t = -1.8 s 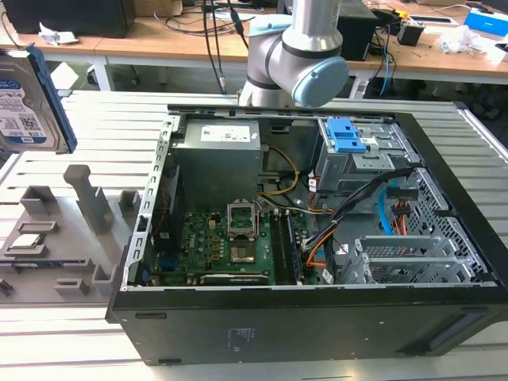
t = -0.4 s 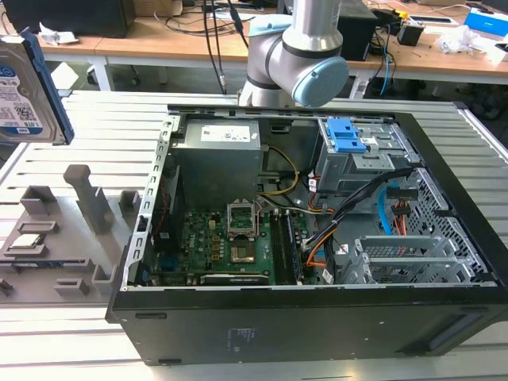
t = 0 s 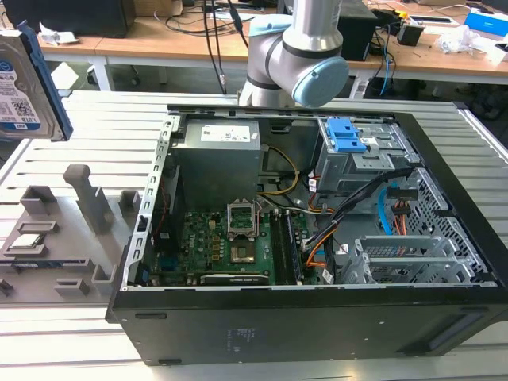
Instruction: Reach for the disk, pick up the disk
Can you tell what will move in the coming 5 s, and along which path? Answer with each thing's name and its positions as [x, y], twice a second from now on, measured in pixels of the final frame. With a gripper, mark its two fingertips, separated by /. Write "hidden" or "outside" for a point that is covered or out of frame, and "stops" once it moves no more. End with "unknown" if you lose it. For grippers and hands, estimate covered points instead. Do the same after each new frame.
hard disk in blue caddy: [8, 84] [6, 77] [4, 71] [2, 66] [1, 61] [0, 56] [0, 51] [0, 46] [0, 42] [1, 40] [4, 40]

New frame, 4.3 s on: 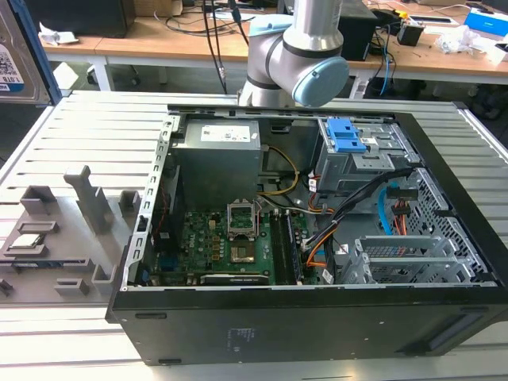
hard disk in blue caddy: [0, 40] [3, 40] [6, 40] [9, 40] [14, 40] [24, 40] [39, 41] [52, 42] [66, 42] [79, 42] [94, 43]
black robot gripper: outside outside outside outside outside outside [2, 17]/[10, 10] [10, 18]/[18, 10] [23, 18]/[31, 11] [38, 19]/[45, 11] [57, 19]/[63, 11]

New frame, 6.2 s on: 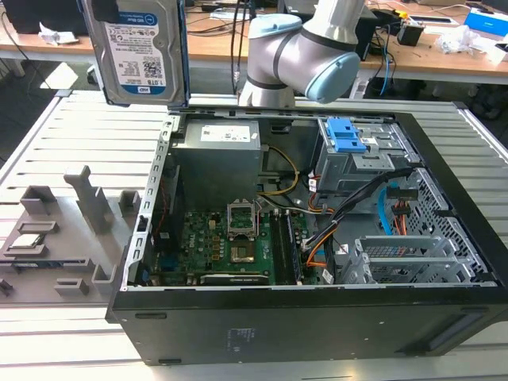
hard disk in blue caddy: [137, 44] [150, 45] [161, 45] [174, 46] [190, 46] [207, 47] [219, 47] [228, 48] stops
black robot gripper: [106, 21]/[111, 13] [120, 21]/[125, 13] [134, 22]/[137, 14] [147, 22]/[150, 14] [164, 23]/[167, 15] [182, 24]/[185, 16] [196, 24]/[198, 16] [205, 25]/[206, 17] stops

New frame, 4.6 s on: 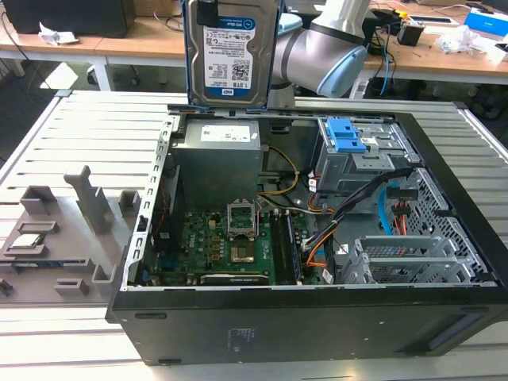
hard disk in blue caddy: [230, 48] [231, 50] [232, 52] [233, 56] [233, 58] [234, 61] [235, 64] [236, 68] [239, 72] [247, 73] [255, 74]
black robot gripper: [207, 25]/[209, 17] [208, 27]/[209, 19] [208, 30]/[210, 23] [210, 35]/[211, 27] [210, 37]/[212, 29] [212, 40]/[213, 32] [213, 43]/[215, 35] [215, 48]/[216, 40] [218, 53]/[218, 44] [226, 55]/[227, 46] [235, 56]/[235, 47]

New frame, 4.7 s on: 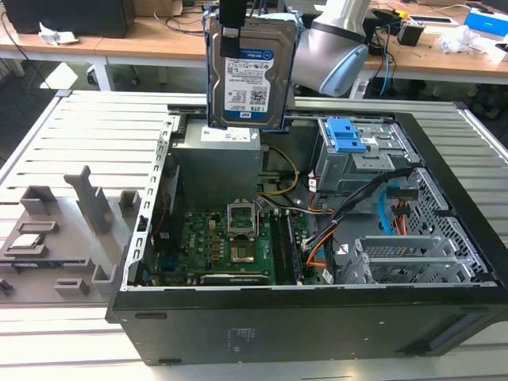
hard disk in blue caddy: [250, 74] [258, 74] [266, 75] [273, 75] [275, 75] [275, 74] [276, 77] [277, 81] [278, 84] [279, 89] [280, 93]
black robot gripper: [229, 56]/[230, 47] [238, 56]/[239, 47] [248, 57]/[248, 48] [255, 57]/[255, 48] [257, 57]/[257, 48] [257, 57]/[257, 48] [257, 59]/[257, 50] [258, 64]/[258, 55] [259, 67]/[259, 58] [259, 72]/[259, 62] [260, 76]/[259, 66]

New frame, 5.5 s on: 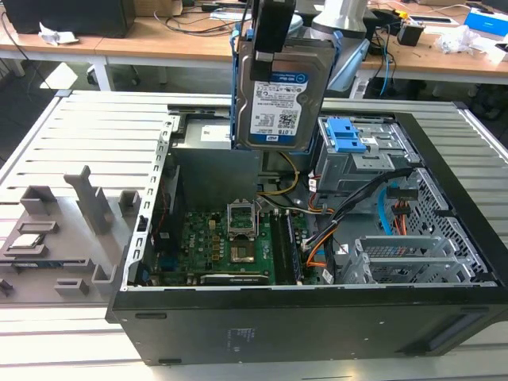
hard disk in blue caddy: [280, 97] [281, 101] [282, 105] [283, 109] [284, 111] [284, 114] [285, 116] [286, 120] [287, 124] [288, 128] [289, 132]
black robot gripper: [260, 79]/[260, 70] [261, 84]/[260, 74] [261, 88]/[261, 78] [262, 92]/[261, 82] [262, 95]/[262, 84] [263, 98]/[262, 87] [263, 100]/[263, 89] [264, 104]/[263, 93] [264, 108]/[263, 97] [264, 113]/[264, 101] [265, 117]/[264, 105]

